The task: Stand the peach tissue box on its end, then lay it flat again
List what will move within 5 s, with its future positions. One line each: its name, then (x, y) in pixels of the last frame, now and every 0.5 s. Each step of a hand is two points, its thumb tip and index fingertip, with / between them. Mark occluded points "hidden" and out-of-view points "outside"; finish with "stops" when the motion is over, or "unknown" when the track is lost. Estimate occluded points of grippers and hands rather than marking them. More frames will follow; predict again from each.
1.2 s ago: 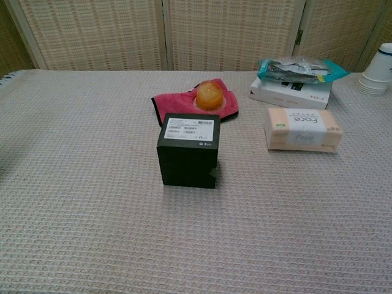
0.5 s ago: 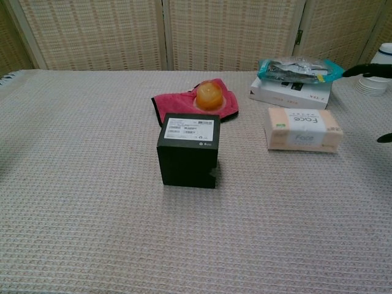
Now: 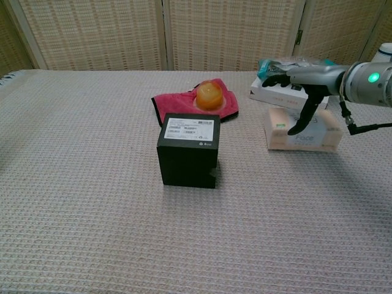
peach tissue box: (303, 129) (303, 129) (302, 127) (301, 113) (307, 98) (307, 117) (311, 123) (321, 124) (321, 123) stops
five-fingered robot hand: (289, 133)/(263, 85) (288, 143)/(266, 102) (285, 137)/(269, 105) (287, 113)/(280, 83) (307, 83)/(309, 59) (308, 106)/(305, 79) (314, 119)/(311, 87) (326, 128)/(328, 89) (328, 124)/(323, 80) (339, 109)/(325, 53) (353, 102)/(328, 44)

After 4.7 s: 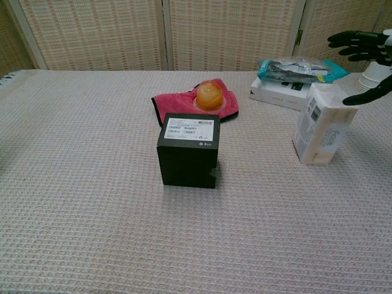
peach tissue box: (324, 123) (324, 123) (324, 123) (324, 123) (322, 120) (318, 114) (298, 77) (277, 101) (280, 114) (287, 127) (290, 131)
five-fingered robot hand: (344, 102)/(328, 40) (352, 104)/(323, 50) (336, 112)/(303, 66) (338, 117)/(306, 73) (336, 113)/(309, 78) (330, 104)/(313, 73) (322, 72)/(319, 43) (301, 98)/(298, 72) (304, 113)/(297, 86) (314, 136)/(303, 105) (323, 142)/(304, 95)

